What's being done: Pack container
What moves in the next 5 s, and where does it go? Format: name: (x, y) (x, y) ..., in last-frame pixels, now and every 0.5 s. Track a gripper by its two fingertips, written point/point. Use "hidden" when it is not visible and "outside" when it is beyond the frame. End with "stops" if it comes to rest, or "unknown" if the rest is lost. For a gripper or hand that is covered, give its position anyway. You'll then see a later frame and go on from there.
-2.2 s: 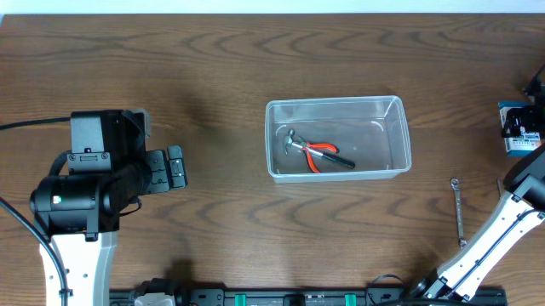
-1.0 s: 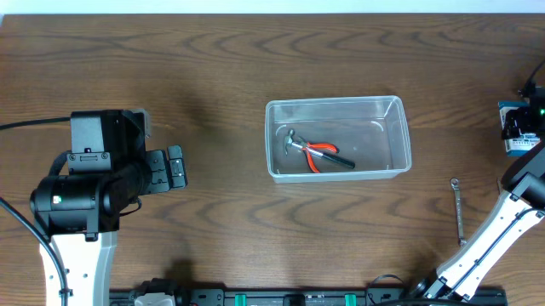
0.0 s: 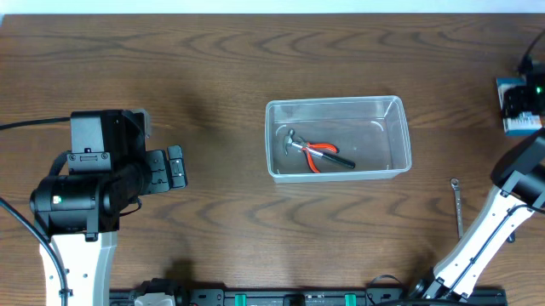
blue and white box: (519, 106) (457, 62) (387, 64) (312, 98) (311, 129) (320, 144) stops
robot's right gripper: (507, 112)/(538, 110) (455, 60)/(489, 44) (362, 78)/(383, 50) (318, 117)/(327, 86) (318, 145)/(325, 117) (319, 156)/(325, 129) (316, 132)/(334, 98) (393, 105)/(437, 81) (444, 151)/(492, 142) (443, 182)/(486, 179) (441, 193)/(483, 191)

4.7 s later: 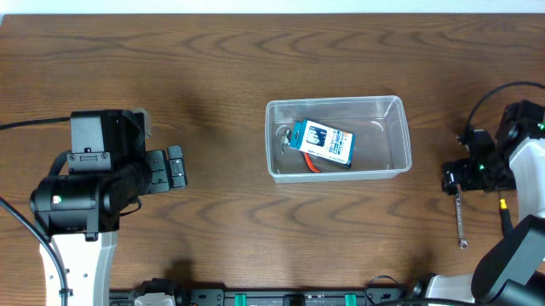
robot's right gripper: (444, 189)/(487, 186) (440, 192)/(482, 189) (432, 208)/(473, 205) (434, 212)/(474, 211) (441, 212)/(482, 213) (440, 212)/(481, 214) (438, 213)/(479, 214) (439, 212)/(480, 214) (438, 213)/(479, 215) (440, 212)/(477, 214) (450, 212)/(468, 213)

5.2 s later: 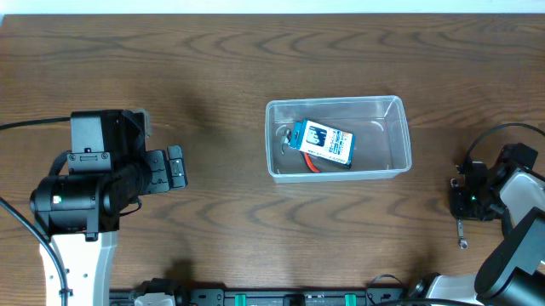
silver wrench: (459, 213) (460, 213) (478, 189) (451, 132) (380, 120) (376, 129) (372, 139) stops
robot's right gripper: (454, 211)/(465, 212) (459, 210)/(461, 210) (476, 187)/(480, 187) (452, 123)/(457, 121) (375, 106)/(378, 101) (361, 106)/(366, 99) (386, 106)/(422, 79) (446, 161)/(493, 150) (469, 174)/(516, 166) (504, 180)/outside (479, 199)/(521, 196)

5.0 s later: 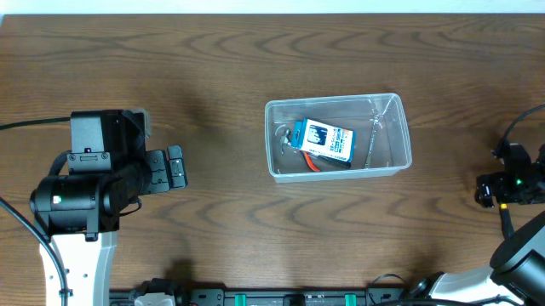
robot's right gripper: (479, 199)/(521, 196) (479, 211)/(521, 211) (485, 214)/(527, 215) (483, 214)/(524, 214) (483, 213)/(524, 213) (482, 216)/(523, 215) (483, 215)/(524, 216) (490, 213)/(516, 214) (494, 214)/(512, 215) (496, 214)/(510, 215) (501, 215)/(507, 215)

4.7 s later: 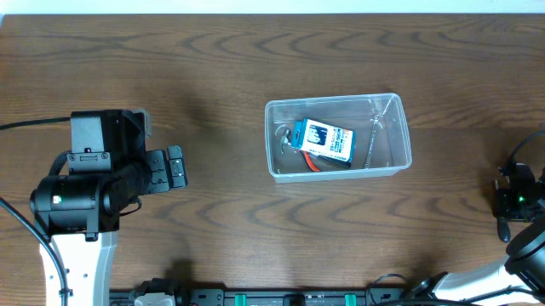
black and yellow screwdriver: (501, 212) (501, 212) (493, 166) (488, 139) hidden hidden hidden (327, 121) stops
robot's right gripper: (499, 215)/(508, 215) (501, 215)/(507, 215) (506, 189)/(513, 189) (444, 100)/(449, 97) (349, 99)/(352, 94) (330, 130)/(332, 124) (323, 140)/(329, 110) (343, 88)/(381, 57) (429, 105)/(485, 101) (416, 137)/(468, 138) (399, 153)/(450, 146)

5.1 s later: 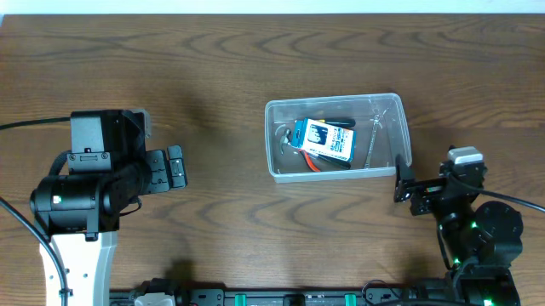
robot's left gripper: (130, 165)/(180, 161) (130, 165)/(180, 161) (130, 165)/(180, 161) (130, 165)/(180, 161) (130, 165)/(180, 161) (130, 165)/(180, 161) (130, 165)/(180, 161) (130, 165)/(180, 161) (121, 162)/(174, 160) (128, 154)/(178, 152) (126, 166)/(173, 160)
robot's right gripper: (397, 156)/(446, 148) (405, 149)/(457, 143) (414, 166)/(469, 162) (406, 160)/(457, 158) (400, 166)/(448, 164) (397, 170)/(445, 168) stops

